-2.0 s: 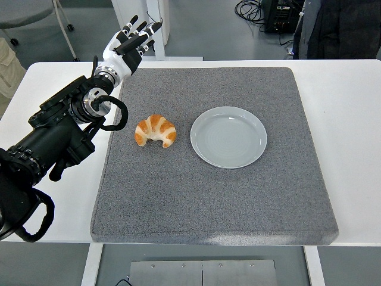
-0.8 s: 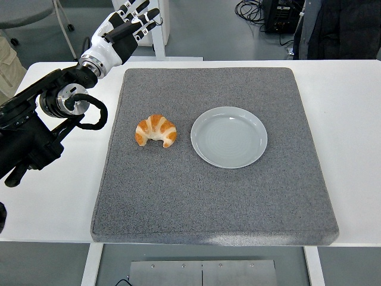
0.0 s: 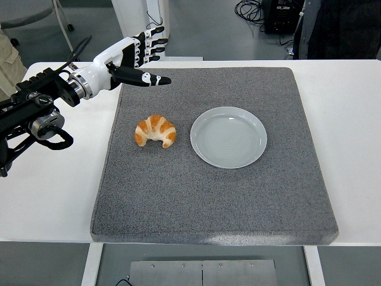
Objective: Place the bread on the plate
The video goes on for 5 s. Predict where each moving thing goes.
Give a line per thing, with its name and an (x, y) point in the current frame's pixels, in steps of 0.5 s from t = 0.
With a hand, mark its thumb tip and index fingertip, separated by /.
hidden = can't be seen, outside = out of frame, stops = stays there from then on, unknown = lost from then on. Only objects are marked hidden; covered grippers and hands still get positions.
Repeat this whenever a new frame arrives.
croissant: (155, 130) (155, 130) (155, 130) (155, 130) (155, 130) (155, 130) (156, 130) (159, 129) (157, 110) (152, 66) (160, 26)
left robot hand: (171, 81)/(164, 28) (164, 117)/(174, 59) (151, 136)/(166, 83) (154, 150)/(172, 97) (152, 145)/(168, 94) (158, 145)/(172, 95) (163, 143)/(177, 105) (166, 141)/(177, 119) (165, 122)/(176, 103) (160, 78)/(173, 57) (168, 41)/(185, 18)

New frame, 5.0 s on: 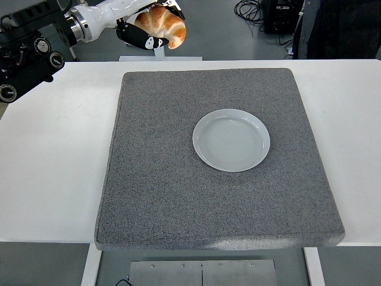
croissant: (160, 26) (196, 22) (240, 59) (257, 87) (247, 110) (229, 124) (224, 131) (220, 137) (220, 140) (220, 139) (223, 138)
left robot hand: (168, 41)/(185, 18) (202, 39)/(222, 18) (243, 74)/(266, 57) (258, 101)/(282, 86) (247, 121)/(269, 109) (229, 134)/(249, 123) (225, 140)/(244, 129) (221, 147)/(240, 136) (220, 149)/(242, 136) (223, 148)/(258, 116) (248, 130)/(288, 77)

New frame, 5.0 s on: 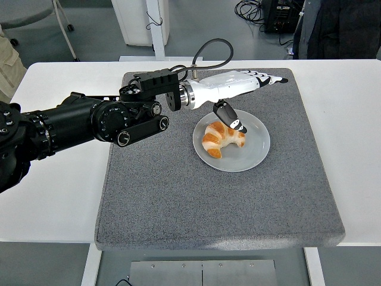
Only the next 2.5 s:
left robot hand: (246, 132)/(288, 80) (276, 82)/(306, 11) (239, 19)/(247, 0) (191, 0)/(171, 0) (175, 0)/(149, 0) (164, 10)/(141, 1)

